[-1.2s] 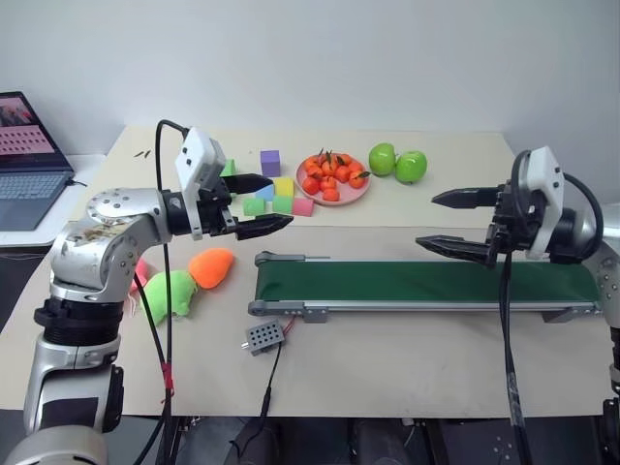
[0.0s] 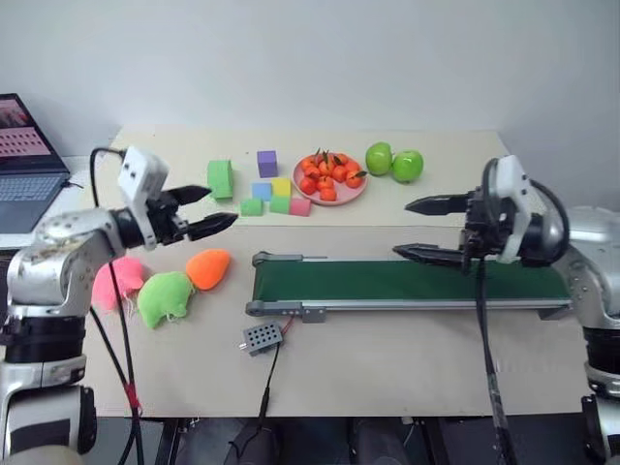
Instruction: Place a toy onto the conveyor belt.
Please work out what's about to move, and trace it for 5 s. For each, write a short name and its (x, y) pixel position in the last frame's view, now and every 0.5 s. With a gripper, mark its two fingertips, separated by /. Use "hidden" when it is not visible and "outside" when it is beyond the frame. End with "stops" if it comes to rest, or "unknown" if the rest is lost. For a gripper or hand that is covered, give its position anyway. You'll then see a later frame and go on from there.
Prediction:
pink plush toy: (118, 277) (118, 277) (118, 277) (118, 277) (121, 277) (106, 248) (195, 193) (266, 192) (277, 252) (302, 271) (335, 274)
left gripper: (212, 190)/(238, 215) (137, 237)/(156, 263) (69, 282)/(77, 314) (82, 282)/(92, 314) (107, 278)/(110, 297) (101, 253)/(98, 264) (188, 196)/(183, 205) (260, 190)/(254, 199) (276, 248)/(269, 259) (291, 265)/(284, 282) (284, 249)/(285, 283)
right gripper: (405, 207)/(392, 249) (388, 212)/(379, 253) (378, 214)/(372, 253) (377, 214)/(371, 255) (380, 214)/(374, 254) (382, 213)/(376, 254) (383, 215)/(376, 254) (385, 217)/(377, 256) (391, 218)/(382, 256) (396, 216)/(385, 255) (398, 215)/(387, 254)

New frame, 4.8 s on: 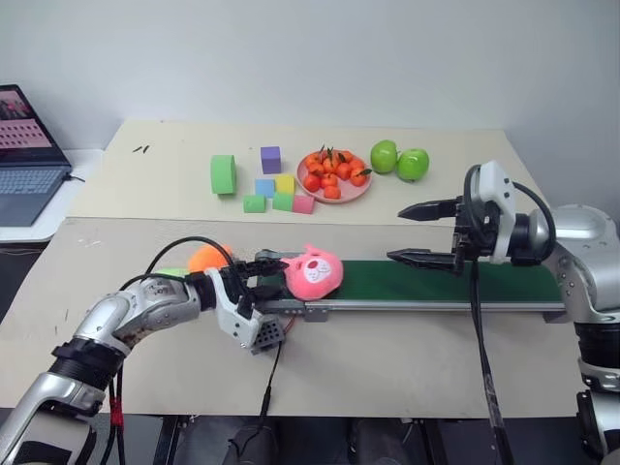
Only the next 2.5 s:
pink plush toy: (313, 273) (368, 274) (425, 275) (483, 276) (535, 275) (577, 276)
left gripper: (289, 264)/(282, 291) (278, 227)/(291, 271) (277, 209)/(291, 245) (273, 200)/(286, 236) (274, 186)/(290, 222) (273, 180)/(291, 213)
right gripper: (397, 215)/(387, 255) (400, 215)/(388, 254) (417, 213)/(405, 253) (428, 206)/(414, 247) (427, 199)/(412, 240) (426, 195)/(410, 235)

